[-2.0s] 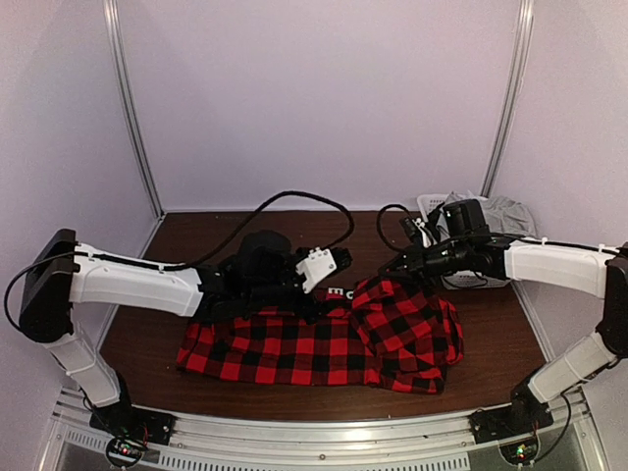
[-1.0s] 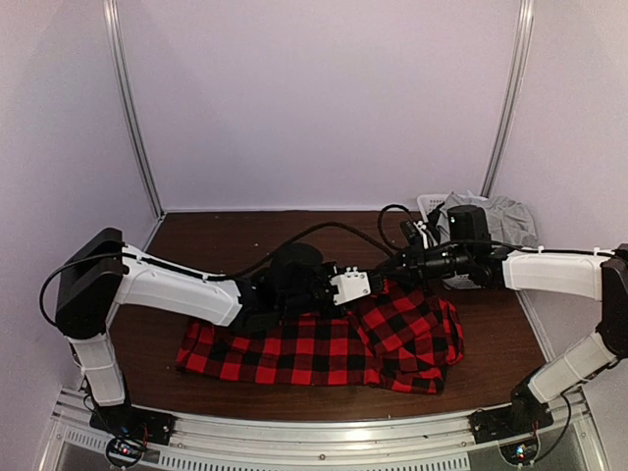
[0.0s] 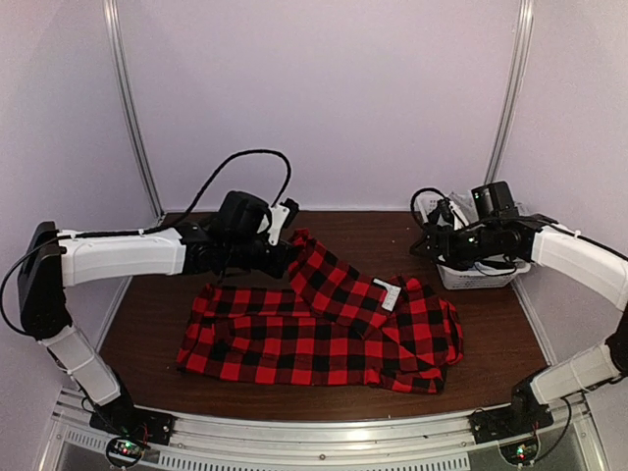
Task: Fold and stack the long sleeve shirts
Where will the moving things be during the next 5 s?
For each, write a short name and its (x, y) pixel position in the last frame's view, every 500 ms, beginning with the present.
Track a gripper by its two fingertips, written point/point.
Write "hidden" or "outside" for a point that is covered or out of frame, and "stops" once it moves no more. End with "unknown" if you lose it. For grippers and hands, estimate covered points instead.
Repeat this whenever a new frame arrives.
robot's left gripper: (295, 257)/(296, 257) (265, 292)/(266, 292) (249, 286)/(250, 287) (243, 291)/(244, 291) (255, 269)/(256, 269) (326, 252)/(326, 253) (371, 326)/(371, 328) (365, 336)/(365, 337) (342, 294)/(342, 295) (307, 255)/(308, 255) (259, 281)/(260, 281)
robot's right gripper: (411, 250)/(431, 258) (405, 268)/(425, 273) (402, 277)/(421, 281) (398, 267)/(418, 270) (390, 260)/(411, 262) (389, 249)/(410, 253) (398, 250)/(419, 255) (398, 260)/(417, 263) (406, 302)/(422, 302) (404, 275)/(425, 275) (407, 271)/(427, 271)

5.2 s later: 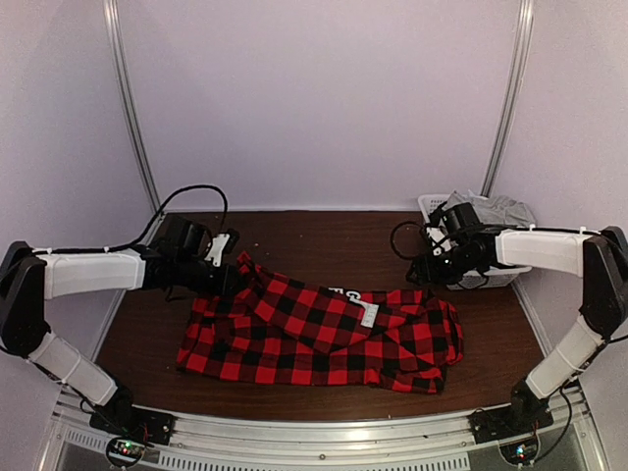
red and black plaid shirt: (323, 336) (323, 337) (324, 339) (325, 339) (326, 339) (327, 339) (309, 330) (293, 315) (295, 308) (311, 310) (317, 317)
robot's left gripper: (245, 285)/(246, 285) (230, 294)/(231, 294) (230, 303)/(234, 304) (213, 283)/(238, 287) (233, 299)/(257, 305) (227, 305)/(251, 312) (212, 281)/(245, 287) (213, 287)/(245, 293) (223, 316)/(252, 321) (252, 329)/(280, 339) (272, 335)/(302, 351)
robot's right gripper: (407, 278)/(427, 278) (404, 283)/(424, 282) (398, 291)/(418, 289) (378, 297)/(397, 292) (391, 308)/(412, 302) (411, 314)/(436, 309) (398, 313)/(421, 309) (367, 256)/(388, 247) (379, 229)/(403, 220) (387, 255)/(413, 249) (385, 283)/(409, 279)

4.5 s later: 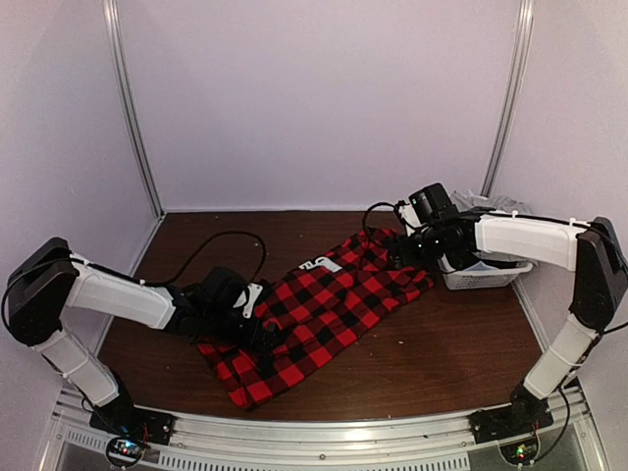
red and black plaid shirt: (312, 310) (317, 318) (318, 313) (323, 310) (336, 308) (351, 310) (352, 310) (352, 310) (352, 308) (350, 305) (348, 302)
robot's left gripper: (255, 331)/(284, 341) (271, 332)/(301, 348) (259, 305)/(292, 320) (265, 329)/(295, 344) (289, 337)/(314, 354) (317, 348)/(339, 375) (304, 345)/(313, 385) (307, 370)/(307, 403) (310, 384)/(310, 389) (306, 382)/(306, 383) (306, 377)/(306, 377)
robot's right gripper: (388, 257)/(413, 251) (384, 284)/(408, 280) (367, 270)/(390, 265) (360, 240)/(383, 233) (380, 235)/(405, 230) (394, 271)/(418, 266) (394, 294)/(418, 288) (392, 305)/(415, 298) (397, 311)/(420, 305) (385, 342)/(405, 331) (376, 373)/(398, 353)

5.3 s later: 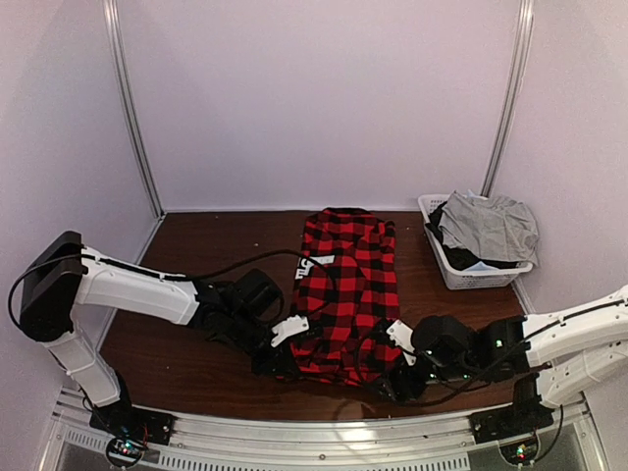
robot's left gripper: (298, 375)/(298, 375) (297, 374)/(297, 375) (295, 374)/(295, 374) (295, 387)/(295, 387) (288, 393)/(288, 394) (295, 335)/(295, 336) (306, 312)/(306, 312) (303, 307)/(304, 307) (300, 308)/(302, 310) (285, 289)/(298, 298) (294, 317)/(307, 327)
robot's right gripper: (371, 386)/(395, 362) (372, 399)/(393, 374) (381, 395)/(392, 383) (383, 400)/(384, 400) (381, 405)/(381, 404) (383, 347)/(384, 347) (382, 330)/(390, 327) (383, 314)/(393, 310) (385, 303)/(400, 298) (377, 330)/(390, 326) (373, 342)/(386, 338)

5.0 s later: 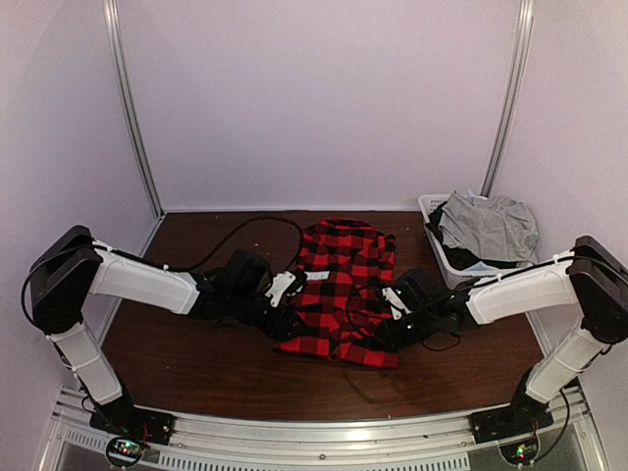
robot's left gripper: (294, 320)/(307, 330) (293, 338)/(307, 349) (292, 351)/(306, 365) (280, 308)/(297, 321) (285, 328)/(297, 337) (292, 332)/(296, 335) (296, 329)/(297, 330) (295, 296)/(296, 297) (294, 296)/(295, 296) (282, 286)/(297, 293) (300, 312)/(317, 325)
robot's right gripper: (373, 342)/(386, 338) (373, 343)/(386, 339) (386, 354)/(400, 348) (393, 323)/(411, 319) (388, 333)/(405, 331) (389, 337)/(397, 336) (394, 329)/(395, 329) (397, 298)/(397, 297) (400, 293)/(402, 292) (391, 289)/(407, 286) (372, 332)/(388, 327)

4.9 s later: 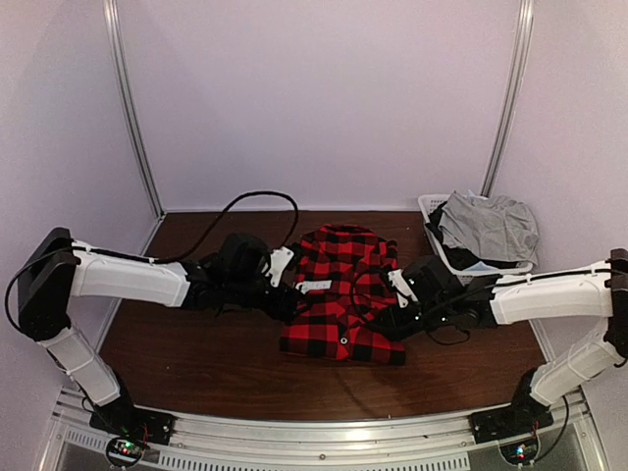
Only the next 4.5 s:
red and black plaid shirt: (345, 296) (345, 298) (345, 303) (343, 311) (341, 313) (341, 314) (343, 316) (345, 318) stops
robot's left gripper: (293, 293)/(311, 305) (296, 341)/(310, 352) (293, 349)/(307, 362) (280, 361)/(295, 381) (266, 318)/(292, 344) (266, 327)/(286, 352) (286, 343)/(294, 380) (295, 360)/(294, 399) (292, 360)/(293, 380) (298, 371)/(298, 372)
robot's right gripper: (374, 324)/(390, 319) (373, 346)/(388, 342) (375, 363)/(390, 357) (384, 381)/(403, 368) (364, 393)/(383, 371) (369, 385)/(370, 383) (367, 396)/(368, 395) (372, 390)/(372, 390) (373, 386)/(373, 386) (373, 390)/(379, 384)

